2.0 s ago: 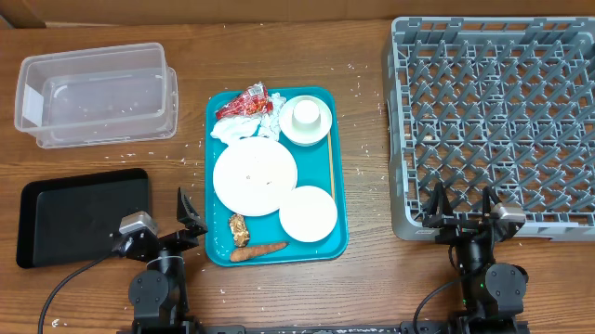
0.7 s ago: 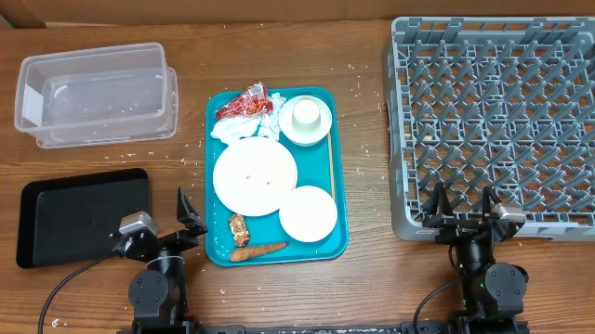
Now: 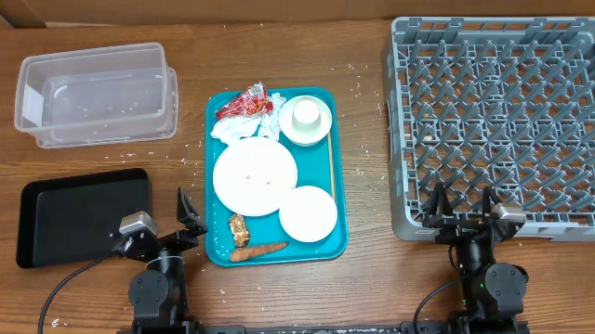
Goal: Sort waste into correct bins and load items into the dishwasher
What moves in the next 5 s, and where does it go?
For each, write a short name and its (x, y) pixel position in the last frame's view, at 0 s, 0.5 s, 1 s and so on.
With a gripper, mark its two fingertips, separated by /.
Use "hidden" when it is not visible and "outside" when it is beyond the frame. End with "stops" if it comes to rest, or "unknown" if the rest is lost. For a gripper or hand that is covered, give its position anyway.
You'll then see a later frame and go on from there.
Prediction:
robot's left gripper: (135, 207)/(180, 190) (135, 207)/(180, 190) (135, 207)/(180, 190) (135, 207)/(180, 190) (166, 188)/(198, 184) (166, 182)/(193, 184) (171, 137)/(211, 132) (225, 106)/(255, 104) (214, 71)/(264, 70) (220, 61)/(266, 60) (228, 85)/(265, 86)

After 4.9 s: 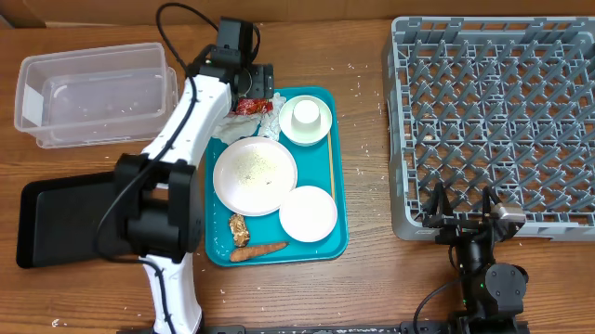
red snack wrapper: (246, 103) (246, 103) (246, 103) (247, 104) (247, 108) (243, 107) (235, 89) (231, 78) hidden (148, 96) (148, 96)
crumpled white napkin: (271, 117) (271, 117) (271, 117) (271, 117) (271, 117) (268, 107) stops
robot's left gripper: (227, 83)/(265, 83) (228, 86)/(265, 97) (231, 91)/(264, 104) (227, 100)/(256, 110) (232, 106)/(249, 112) (240, 111)/(241, 111) (236, 98)/(237, 98) (189, 55)/(189, 55) (104, 60)/(107, 59) (106, 78)/(142, 59) (203, 59)/(234, 49)

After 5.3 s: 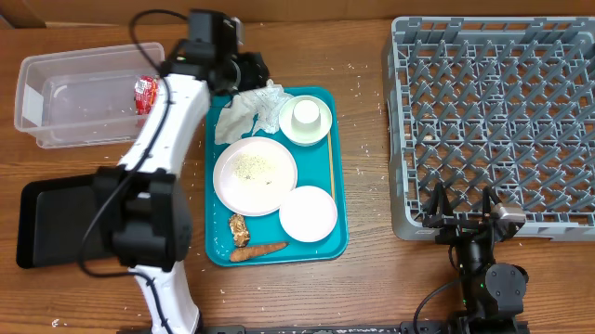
crumpled white napkin: (266, 105) (266, 105) (267, 105) (271, 107) (271, 103) (262, 88) (249, 69) hidden hidden hidden (131, 104)
robot's left gripper: (244, 80)/(269, 75) (255, 101)/(280, 99) (256, 94)/(279, 90) (258, 106)/(276, 103) (266, 106)/(266, 106) (261, 76)/(262, 76) (185, 48)/(185, 48) (77, 73)/(105, 55) (129, 83)/(166, 59) (189, 86)/(231, 78) (208, 108)/(245, 105)

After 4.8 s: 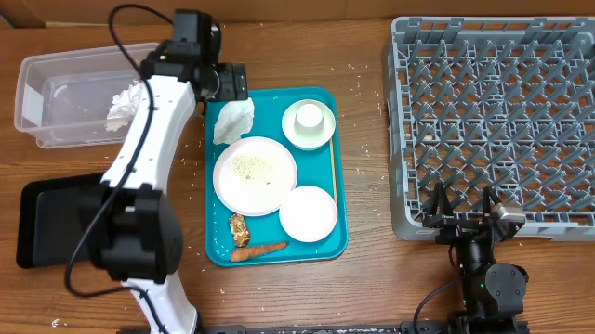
crumpled white napkin: (234, 120) (234, 120) (234, 121) (232, 124) hidden (77, 110) stops
robot's left gripper: (199, 91)/(240, 87) (213, 120)/(246, 118) (228, 129)/(254, 128) (232, 123)/(232, 123) (188, 46)/(188, 46) (70, 77)/(108, 53) (110, 99)/(148, 72) (208, 88)/(250, 74) (258, 110)/(303, 106) (207, 111)/(256, 102) (194, 152)/(248, 141)

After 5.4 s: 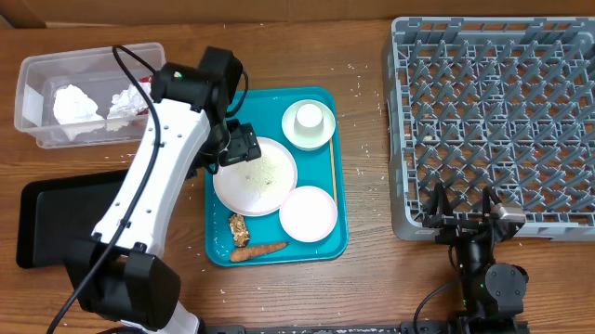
robot's left gripper: (198, 174)/(246, 159) (221, 174)/(264, 159) (198, 153)/(243, 137) (174, 153)/(217, 129) (160, 140)/(199, 111) (148, 144)/(182, 109) stops
robot's right gripper: (438, 184)/(485, 187) (438, 184)/(485, 187) (438, 184)/(485, 187) (438, 184)/(485, 187) (438, 184)/(485, 187) (431, 186)/(465, 176) (466, 193)/(494, 170) (414, 86)/(457, 79) (301, 88)/(344, 78) (280, 103)/(319, 91) (281, 120)/(318, 110)

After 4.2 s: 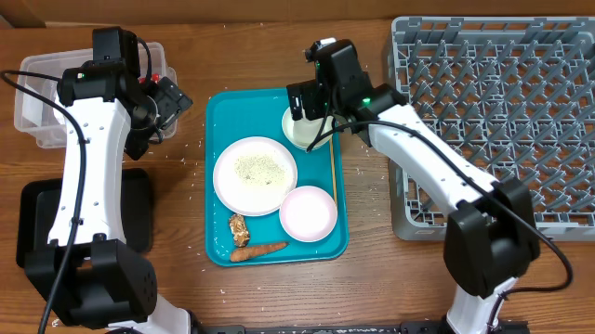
small white cup: (309, 119) (309, 119) (309, 119) hidden hidden hidden hidden (309, 117) (417, 75) (523, 84) (522, 104)
robot's right gripper: (291, 97)/(332, 86) (276, 109)/(313, 97) (282, 123)/(319, 113) (288, 124)/(320, 116) (288, 124)/(319, 118) (290, 123)/(320, 119) (293, 121)/(318, 118) (301, 109)/(327, 107) (436, 35)/(464, 46) (554, 72)/(579, 93) (526, 77)/(561, 104)

